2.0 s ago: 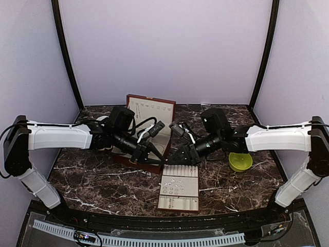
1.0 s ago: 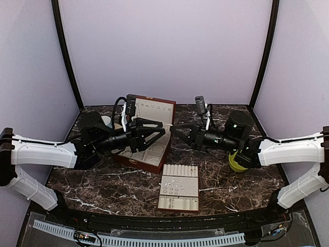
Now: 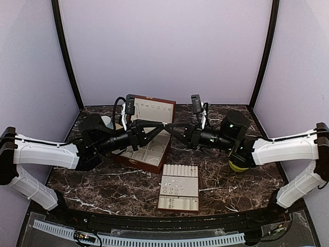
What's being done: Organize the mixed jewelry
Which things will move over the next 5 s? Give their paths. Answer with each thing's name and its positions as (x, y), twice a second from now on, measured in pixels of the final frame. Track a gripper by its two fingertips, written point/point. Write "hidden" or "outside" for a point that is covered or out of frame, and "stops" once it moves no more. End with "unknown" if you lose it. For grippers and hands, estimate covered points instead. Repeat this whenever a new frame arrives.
small gold ring: (164, 125) (165, 125) (167, 143) (169, 163) (169, 164) (167, 166) (166, 168) stops
robot's left gripper: (162, 124)/(163, 126) (163, 125)/(163, 126) (165, 138)/(165, 138) (166, 162)/(167, 162) (166, 163)/(167, 163) (163, 167)/(164, 167) (164, 168)/(165, 168) (165, 169)/(166, 169) (166, 170)/(168, 170) (167, 167)/(172, 167) (167, 169)/(168, 169)
robot's right gripper: (165, 127)/(165, 127) (165, 127)/(165, 127) (184, 120)/(188, 119) (195, 136)/(202, 136) (200, 138)/(208, 138) (202, 139)/(210, 139) (203, 139)/(211, 140) stops

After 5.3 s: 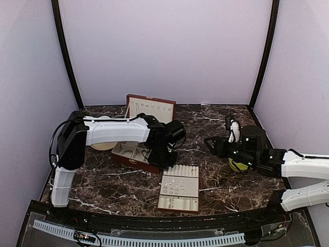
robot's left gripper: (167, 169)/(167, 169) (167, 169)/(167, 169) (167, 170)/(168, 170) (167, 139)/(177, 142) (121, 116)/(132, 117) (103, 115)/(115, 116) stops
robot's right gripper: (205, 139)/(213, 140) (205, 140)/(213, 140) (205, 140)/(213, 141) (216, 132)/(226, 133) (215, 133)/(224, 135) (213, 137)/(222, 139) (215, 142)/(222, 144) (216, 141)/(217, 142) (216, 139)/(217, 139) (214, 135)/(219, 136) (214, 140)/(218, 141)

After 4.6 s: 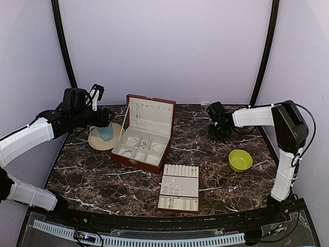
gold band ring: (213, 142) hidden hidden hidden hidden (178, 140) (173, 140) (171, 141) (169, 139) (169, 132) (170, 125)
robot's left gripper: (103, 113)/(114, 115) (103, 113)/(114, 115) (103, 113)/(114, 115) (108, 115)/(117, 116) (143, 128)/(151, 129) (162, 144)/(169, 142) (166, 142)/(170, 140) (168, 141)/(169, 141) (168, 140)/(168, 140) (165, 126)/(165, 126) (167, 127)/(167, 127)
robot's right gripper: (214, 137)/(219, 138) (214, 141)/(218, 141) (215, 141)/(216, 141) (216, 140)/(216, 140) (203, 133)/(204, 133) (176, 139)/(176, 139) (172, 138)/(172, 138) (171, 139)/(172, 139) (172, 137)/(182, 132) (173, 129)/(177, 128) (169, 129)/(169, 129)

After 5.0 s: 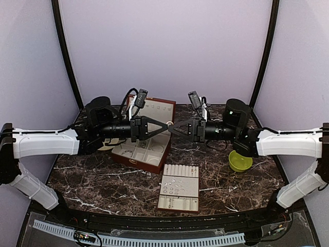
gold band ring: (170, 124) (170, 126) (171, 127) hidden hidden hidden hidden hidden (171, 170) stops
robot's left gripper: (167, 127)/(167, 127) (167, 127)/(167, 127) (166, 127)/(167, 128) (120, 114)/(131, 114) (96, 110)/(110, 111) (93, 109)/(107, 110) stops
robot's right gripper: (169, 129)/(169, 128) (171, 125)/(171, 125) (172, 125)/(172, 124) (178, 141)/(178, 141) (174, 158)/(174, 158) (173, 165)/(173, 166) (172, 168)/(173, 168) (172, 169)/(172, 169) (171, 169)/(174, 169) (172, 165)/(176, 166) (170, 165)/(171, 165)

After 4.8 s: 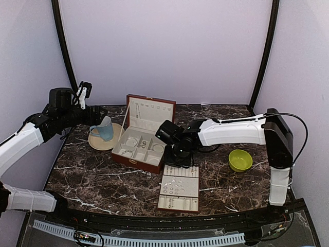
thin chain necklace: (228, 188) (228, 188) (228, 188) (228, 188) (228, 188) (228, 188) (228, 188) hidden hidden (223, 180) (211, 156)
robot's left gripper: (92, 110)/(107, 112) (93, 110)/(107, 112) (93, 110)/(107, 112) (91, 111)/(106, 113) (86, 112)/(102, 113) (86, 115)/(103, 117) (88, 115)/(103, 118) (88, 115)/(104, 117) (88, 115)/(104, 118) (92, 114)/(107, 117) (125, 118)/(134, 127)
robot's right gripper: (172, 164)/(172, 164) (170, 168)/(170, 168) (169, 170)/(170, 170) (169, 166)/(171, 166) (197, 152)/(204, 153) (212, 177)/(216, 178) (215, 184)/(219, 185) (215, 188)/(219, 189) (215, 187)/(217, 188) (211, 170)/(211, 171) (205, 145)/(205, 145)

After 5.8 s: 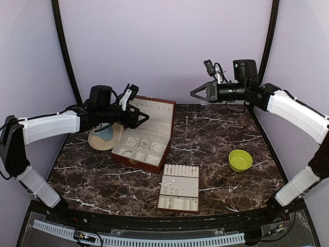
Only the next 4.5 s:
thin chain necklace: (190, 115) (188, 112) (185, 109) (178, 109) (173, 113) (169, 111) (164, 105) (162, 104) (159, 105) (156, 106)
robot's left gripper: (139, 111)/(148, 118) (145, 113)/(152, 124) (147, 121)/(151, 130) (148, 117)/(151, 125) (149, 118)/(152, 126) (148, 124)/(150, 127) (149, 126)/(149, 127) (149, 128)/(149, 128) (150, 129)/(150, 129) (153, 130)/(153, 131)
robot's right gripper: (191, 94)/(191, 94) (189, 93)/(189, 93) (184, 87)/(184, 87) (177, 91)/(178, 91) (175, 93)/(175, 93) (173, 92)/(174, 92) (164, 80)/(164, 80) (160, 79)/(160, 79) (158, 79)/(158, 79) (154, 86)/(154, 86)

